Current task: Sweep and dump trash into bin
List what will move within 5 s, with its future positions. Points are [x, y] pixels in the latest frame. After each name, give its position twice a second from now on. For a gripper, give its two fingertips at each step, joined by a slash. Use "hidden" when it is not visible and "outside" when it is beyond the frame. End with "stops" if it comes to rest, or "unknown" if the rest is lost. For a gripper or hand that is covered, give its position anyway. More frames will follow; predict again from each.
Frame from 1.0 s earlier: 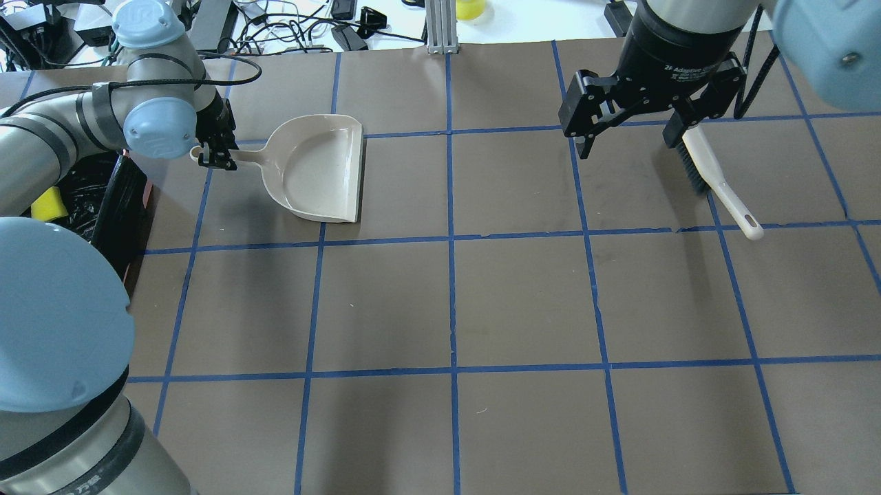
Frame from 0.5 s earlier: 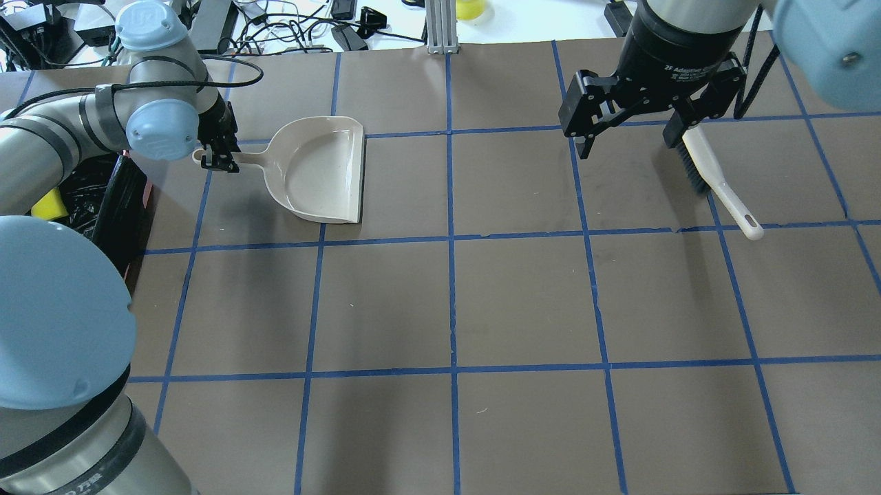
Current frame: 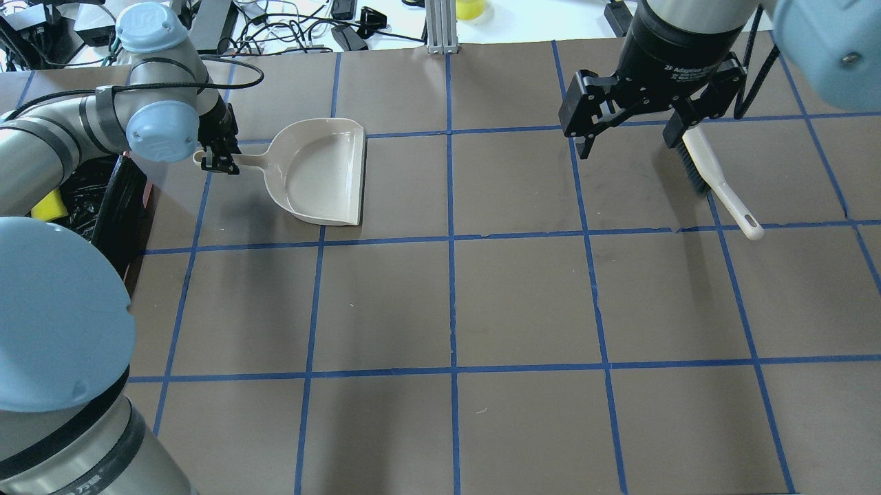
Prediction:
robot's left gripper: [234, 174]/[237, 160] [233, 173]/[235, 158] [229, 176]/[234, 147] [213, 158]/[224, 126] [199, 139]/[224, 107] [212, 130]/[261, 102] [224, 136]/[278, 108] [235, 149]/[293, 125] [218, 150]/[283, 139] [202, 164]/[270, 161] [193, 176]/[262, 178]

